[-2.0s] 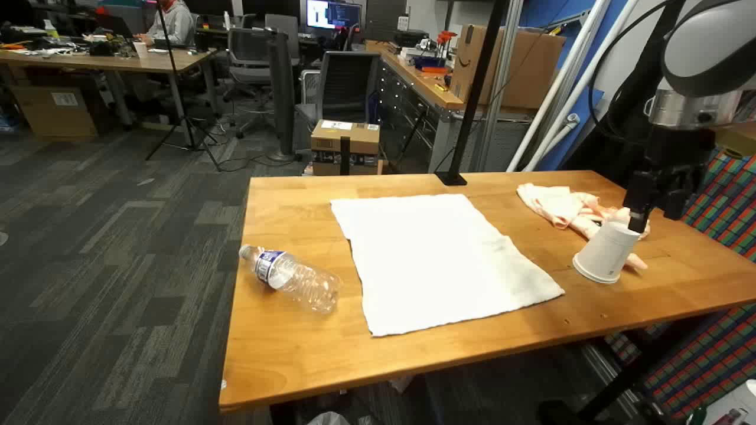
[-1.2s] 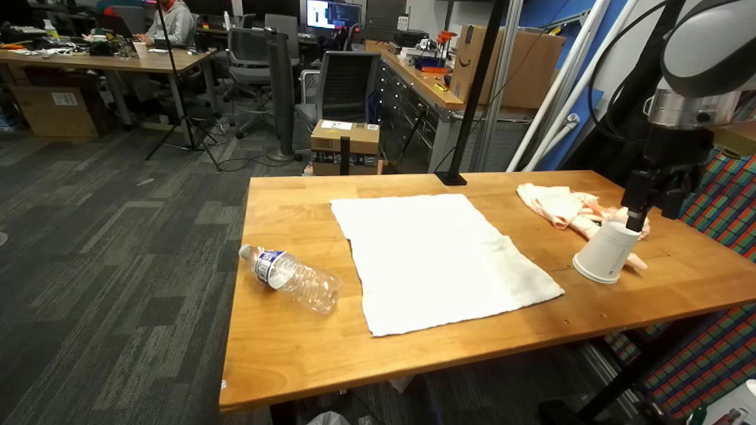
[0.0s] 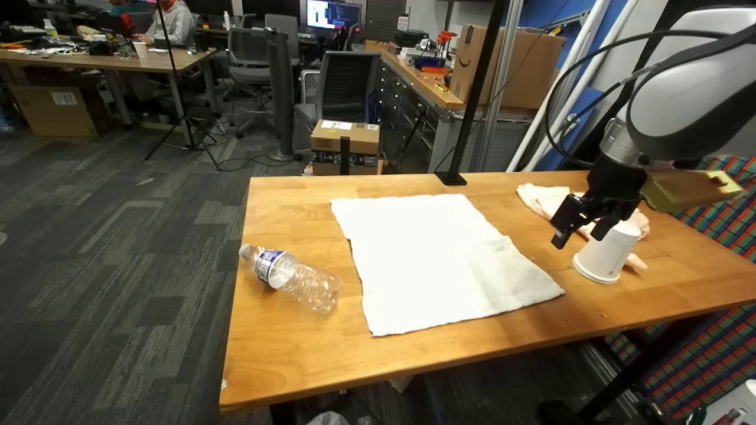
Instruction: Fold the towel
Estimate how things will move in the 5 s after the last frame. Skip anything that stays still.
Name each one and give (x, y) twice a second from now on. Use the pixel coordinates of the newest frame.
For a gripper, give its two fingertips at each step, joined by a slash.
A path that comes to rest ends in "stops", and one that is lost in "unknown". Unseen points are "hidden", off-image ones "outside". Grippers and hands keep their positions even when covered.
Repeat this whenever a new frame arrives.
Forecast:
white towel: (437, 261) (437, 261) (437, 261) (437, 261) (441, 260) (444, 260) (445, 260) (440, 259) (431, 254) (422, 251) (416, 247)
gripper: (595, 237)/(559, 246) (572, 245)/(538, 258) (569, 264)/(536, 277) (565, 280)/(532, 291) (559, 285)/(537, 292) (553, 286)/(549, 287) (559, 276)/(556, 278) (529, 243)/(526, 245) (487, 227)/(484, 229) (453, 212)/(450, 214) (428, 205)/(425, 206)

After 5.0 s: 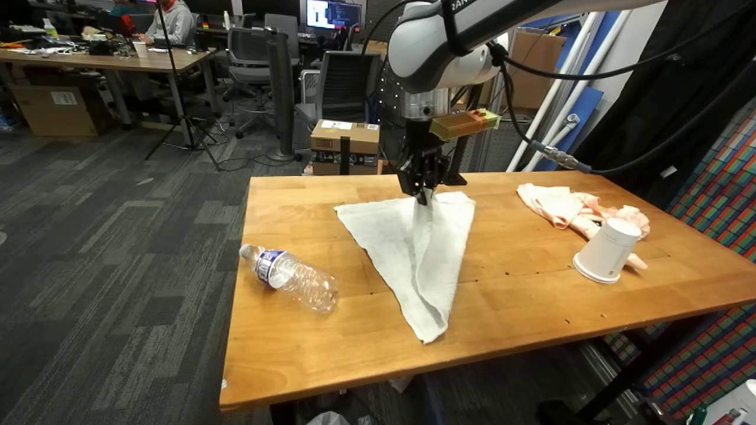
white towel: (416, 247) (409, 243) (405, 242) stops
gripper: (428, 205)/(425, 206) (402, 195)/(398, 196) (391, 191)/(387, 192) (375, 196)/(371, 198) (363, 206)/(358, 208) (363, 210)/(360, 211) (366, 213)/(357, 216) (375, 192)/(349, 200) (415, 176)/(390, 184) (445, 168)/(421, 175) (462, 166)/(438, 172)

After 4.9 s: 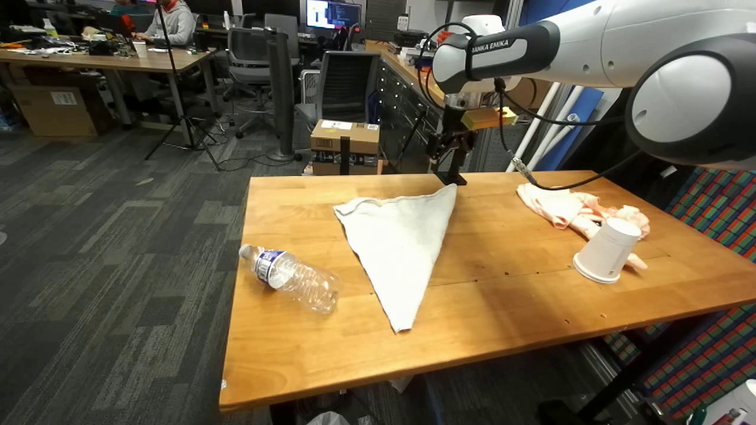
white towel: (400, 243) (400, 243) (400, 243) (400, 243) (400, 243) (400, 243) (400, 243) (399, 243) (398, 246) (395, 254) (394, 266)
gripper: (461, 165)/(437, 172) (463, 175)/(439, 182) (462, 186)/(439, 192) (459, 192)/(441, 197) (450, 196)/(446, 197) (445, 190)/(443, 191) (443, 183)/(441, 184) (443, 184)/(442, 184) (445, 201)/(443, 202) (433, 241)/(430, 242) (428, 258)/(426, 260)

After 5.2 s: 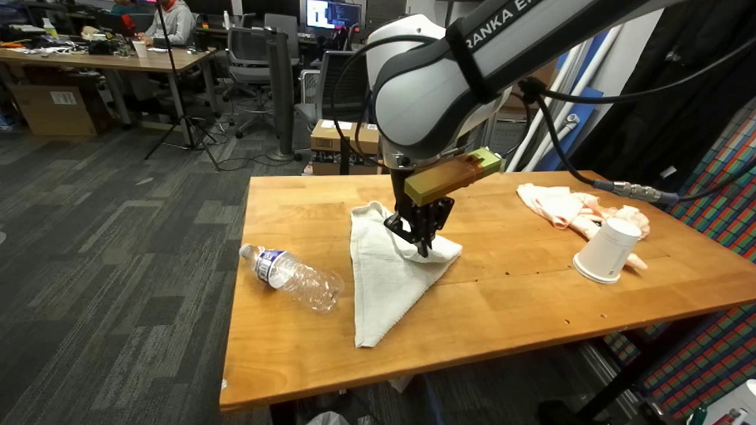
white towel: (393, 270) (393, 270) (385, 281) (381, 287) (379, 287) (379, 289) (375, 293) (373, 295) (370, 297) (365, 300) (364, 302)
gripper: (427, 252)/(425, 254) (426, 243)/(423, 244) (410, 257)/(407, 259) (394, 266)/(392, 268) (400, 230)/(397, 231) (396, 248)/(393, 249) (378, 283)/(374, 284) (355, 299)/(351, 301) (338, 309)/(334, 311) (325, 326)/(321, 328) (321, 349)/(317, 351)

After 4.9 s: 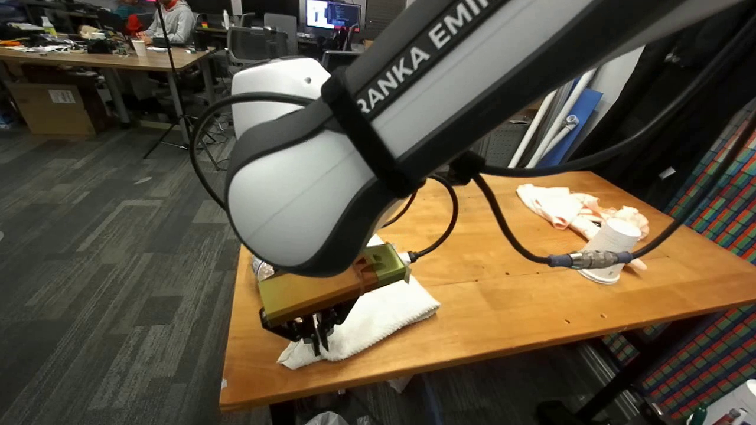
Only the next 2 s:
gripper: (322, 346)/(318, 348) (326, 345)/(297, 357) (339, 302)/(280, 323) (395, 250)/(341, 263) (477, 225)/(429, 236)

